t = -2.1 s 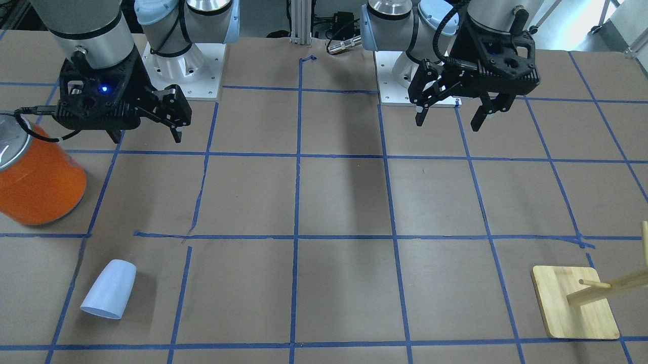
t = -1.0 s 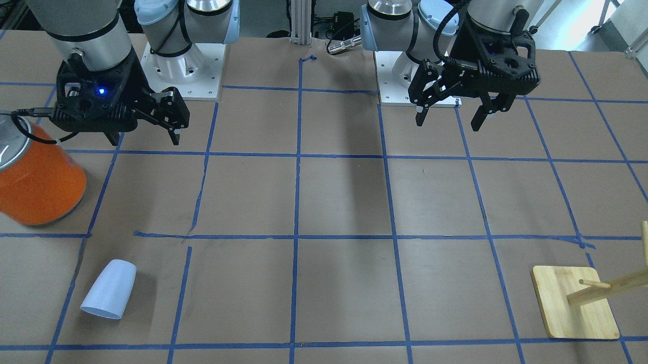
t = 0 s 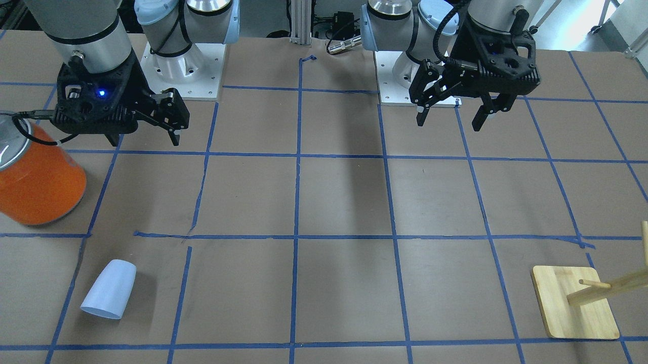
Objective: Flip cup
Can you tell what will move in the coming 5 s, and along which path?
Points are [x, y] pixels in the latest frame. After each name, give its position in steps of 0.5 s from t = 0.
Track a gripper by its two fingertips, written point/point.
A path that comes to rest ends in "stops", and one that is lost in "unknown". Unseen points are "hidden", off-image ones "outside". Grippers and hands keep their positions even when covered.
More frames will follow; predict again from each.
light blue cup: [109, 289] [109, 289] [109, 289] [109, 289] [109, 289] [109, 289] [110, 290] [119, 290] [189, 286] [259, 282] [308, 277]
robot's right gripper: [175, 142]/[120, 142] [169, 143]/[114, 143] [159, 160]/[105, 159] [116, 215]/[65, 211] [114, 265]/[67, 261] [118, 290]/[78, 281] [131, 297]/[94, 288] [129, 300]/[98, 293] [153, 302]/[114, 308] [267, 279]/[237, 304] [326, 259]/[319, 290]

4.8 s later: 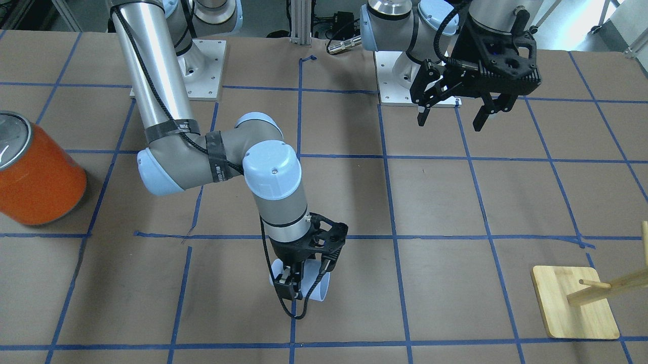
light blue cup: [303, 280] [317, 273] [331, 265] [338, 263] stops
robot's left gripper: [473, 129]/[422, 124] [473, 129]/[422, 124] [473, 129]/[422, 124] [473, 129]/[422, 124] [473, 128]/[422, 124] [475, 132]/[425, 127] [463, 174]/[423, 163] [421, 235]/[391, 222] [392, 259]/[370, 249] [371, 262]/[354, 253] [355, 261]/[339, 253]
robot's right gripper: [309, 265]/[295, 295] [339, 253]/[338, 283] [341, 249]/[342, 278] [339, 243]/[340, 276] [333, 237]/[327, 273] [237, 229]/[196, 260] [147, 187]/[90, 195] [123, 151]/[64, 146] [136, 151]/[79, 146] [152, 150]/[98, 146] [153, 152]/[99, 147]

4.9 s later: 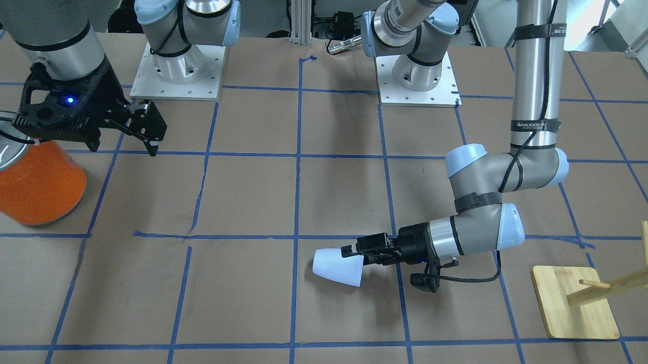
light blue cup: [339, 266] [340, 265] [340, 264] [340, 263] [374, 268] [409, 274] [444, 280] [455, 281] [464, 282] stops
robot's left gripper: [357, 261]/[341, 253] [350, 263]/[334, 255] [343, 265]/[335, 262] [341, 264]/[339, 264] [360, 270]/[358, 271] [412, 275]/[409, 276] [443, 278]/[439, 278] [455, 279]/[450, 278] [473, 279]/[444, 273] [483, 240]/[437, 232] [507, 151]/[453, 148]

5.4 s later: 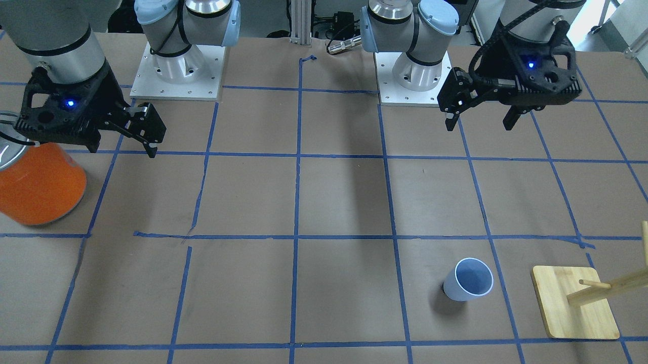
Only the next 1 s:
robot's left gripper: [503, 127]/[450, 128] [497, 132]/[445, 132] [488, 135]/[435, 135]

